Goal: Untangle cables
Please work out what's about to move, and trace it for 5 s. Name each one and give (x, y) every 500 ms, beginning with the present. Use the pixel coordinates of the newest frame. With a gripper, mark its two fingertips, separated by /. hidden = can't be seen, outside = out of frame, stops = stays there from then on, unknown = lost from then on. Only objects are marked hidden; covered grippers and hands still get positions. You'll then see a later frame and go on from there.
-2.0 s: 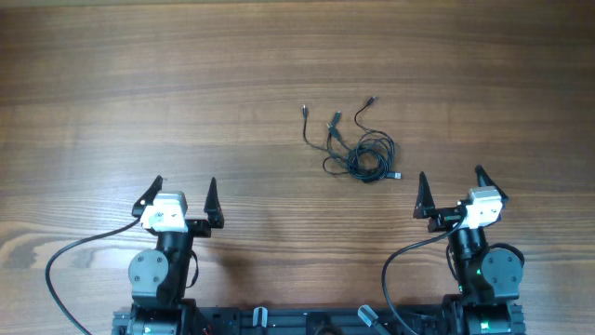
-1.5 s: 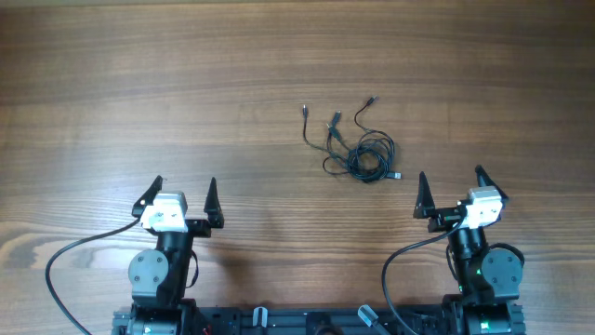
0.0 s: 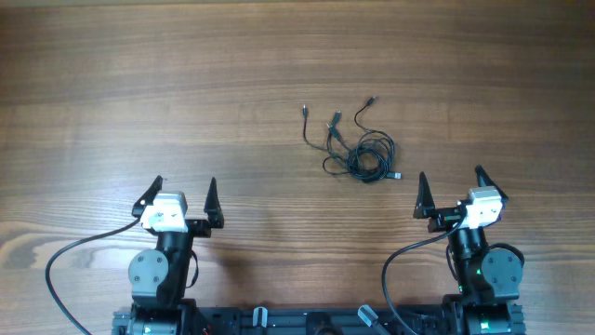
robot's left gripper: (162, 177)/(212, 179) (162, 177)/(212, 179) (162, 177)/(212, 179) (162, 177)/(212, 179) (162, 177)/(212, 179) (162, 177)/(212, 179) (162, 177)/(212, 179) (162, 177)/(212, 179) (162, 177)/(212, 179) (161, 175)/(211, 177) (141, 162)/(203, 173)

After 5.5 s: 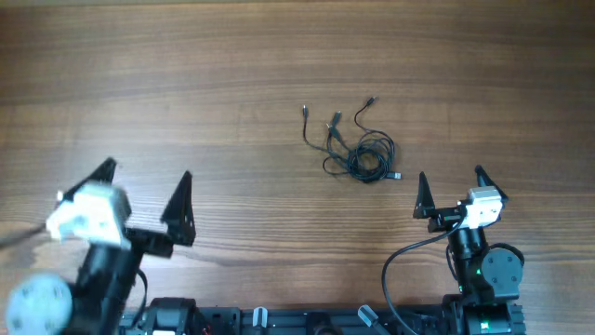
robot's left gripper: (117, 156)/(187, 169) (167, 134)/(219, 137) (227, 142)/(235, 142) (226, 125)/(229, 124) (254, 138)/(283, 131) (292, 140)/(328, 136) (303, 150)/(322, 147) (299, 148)/(300, 148) (289, 140)/(315, 137) (304, 141)/(304, 141) (304, 141)/(306, 141)

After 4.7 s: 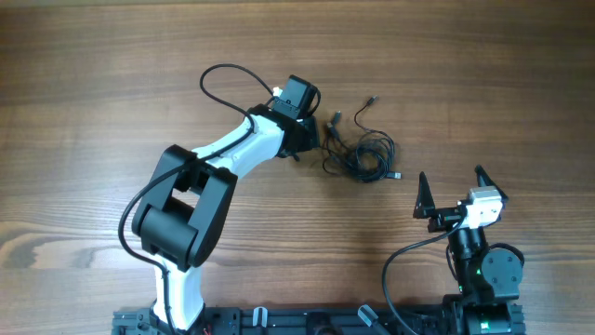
tangled black cables: (361, 153) (361, 153) (361, 153) (361, 153) (361, 153) (361, 155) (354, 160) (314, 151) (301, 148) stops
robot's left gripper: (305, 141)/(307, 141) (300, 141)/(302, 140) (285, 134)/(295, 133) (285, 134)/(293, 133) (292, 126)/(292, 126) (303, 147)/(331, 144) (327, 155)/(327, 155) (281, 140)/(281, 140) (270, 139)/(275, 137) stops
robot's right gripper: (423, 173)/(475, 167) (423, 173)/(475, 167) (423, 173)/(475, 167) (423, 173)/(475, 167) (423, 173)/(475, 167) (423, 173)/(475, 167) (423, 173)/(475, 167) (399, 182)/(437, 171) (381, 131)/(417, 128) (324, 129)/(330, 131) (293, 133)/(309, 142)

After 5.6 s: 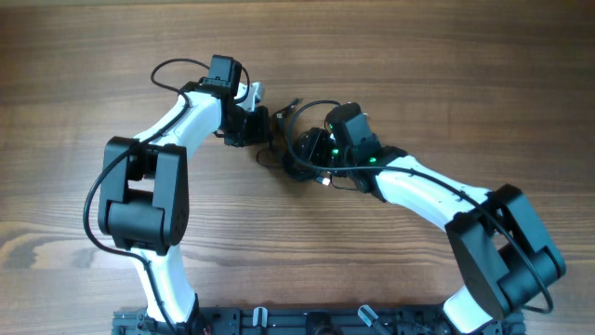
tangled black cables: (301, 150) (299, 146) (296, 143) (294, 140) (302, 133) (310, 131) (316, 133) (313, 135) (310, 137) (311, 141) (319, 145)
robot's right gripper: (297, 144)/(316, 153) (293, 137)/(311, 146) (286, 138)/(301, 146) (289, 126)/(289, 126) (310, 118)/(310, 118) (334, 107)/(336, 110) (373, 116)/(379, 128) (371, 115)/(381, 123) (318, 105)/(318, 105) (328, 114)/(328, 114) (376, 119)/(377, 119)

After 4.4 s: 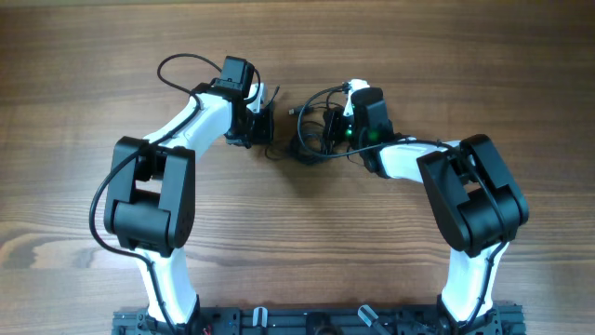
tangled black cables: (310, 140) (317, 144) (325, 148) (330, 152) (330, 152) (330, 152) (321, 150) (303, 148) (291, 147) stops
robot's left gripper: (266, 138)/(271, 137) (266, 138)/(271, 137) (266, 138)/(271, 137) (258, 138)/(278, 135) (250, 128)/(282, 123) (260, 142)/(287, 136) (275, 141)/(275, 140) (253, 133)/(257, 132) (267, 128)/(277, 126) (275, 128)/(282, 129) (270, 129)/(280, 132)
robot's right gripper: (326, 115)/(326, 115) (368, 117)/(368, 117) (400, 139)/(400, 139) (391, 125)/(397, 127) (326, 129)/(349, 129) (318, 147)/(347, 149) (321, 153)/(326, 154) (290, 153)/(291, 153) stops

